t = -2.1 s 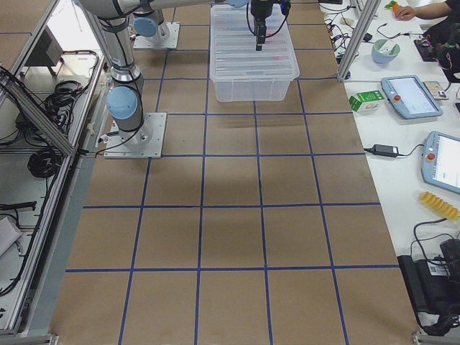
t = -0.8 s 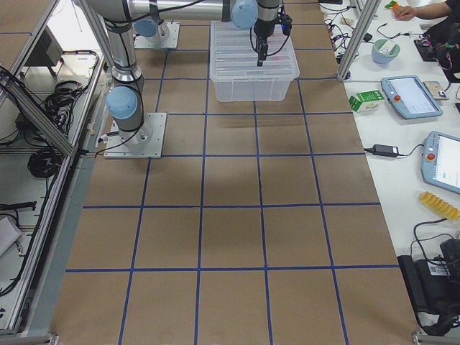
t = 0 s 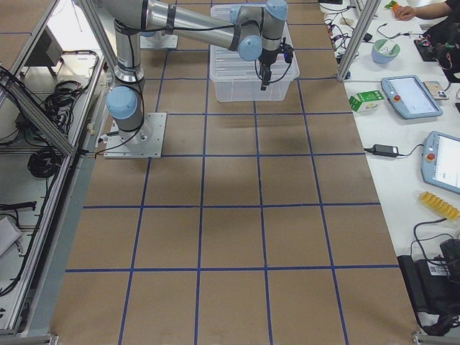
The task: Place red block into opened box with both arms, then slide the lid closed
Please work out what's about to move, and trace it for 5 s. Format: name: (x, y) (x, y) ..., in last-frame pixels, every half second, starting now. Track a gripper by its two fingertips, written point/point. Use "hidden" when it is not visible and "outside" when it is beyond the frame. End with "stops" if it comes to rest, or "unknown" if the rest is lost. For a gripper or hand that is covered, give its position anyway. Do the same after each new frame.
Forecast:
clear plastic box lid: (254, 42) (255, 51) (256, 60) (257, 66) stops
right gripper: (263, 90)/(264, 87) (265, 101)/(266, 98) (267, 113)/(268, 110) (268, 120)/(269, 117) (268, 110)/(269, 107) (268, 82)/(268, 79) (267, 54)/(267, 51) (266, 53)/(266, 50) stops

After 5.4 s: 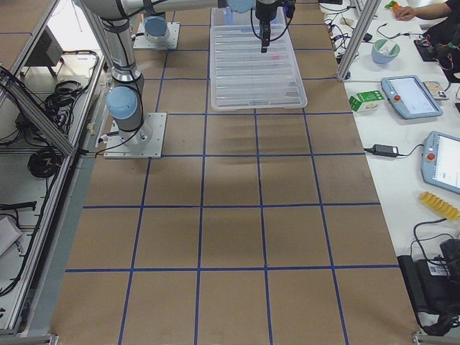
clear plastic box lid: (257, 68) (257, 68) (257, 68) (257, 68) (257, 68) (257, 68) (257, 68) (257, 65) (256, 59) (255, 53) (255, 49)
red block: hidden hidden (243, 28) (242, 32) (241, 36) (241, 40) hidden hidden hidden hidden hidden
right gripper: (264, 52)/(264, 50) (264, 52)/(264, 50) (264, 52)/(264, 50) (265, 56)/(266, 53) (267, 60)/(268, 56) (267, 74)/(268, 70) (265, 106)/(267, 102) (263, 123)/(267, 118) (262, 118)/(266, 113) (262, 112)/(266, 107) (264, 93)/(266, 87)

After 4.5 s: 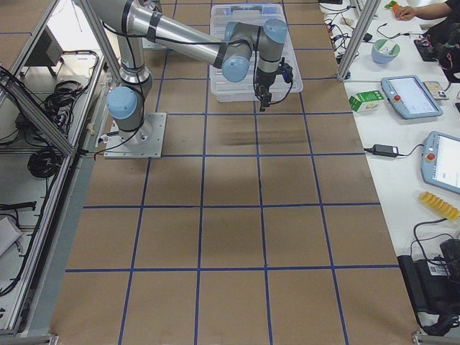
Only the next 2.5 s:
clear plastic box lid: (255, 52) (255, 49) (254, 45) stops
right gripper: (262, 111)/(266, 106) (264, 92)/(266, 86) (266, 72)/(265, 66) (267, 57)/(265, 49) (264, 53)/(262, 46) (262, 49)/(259, 42)

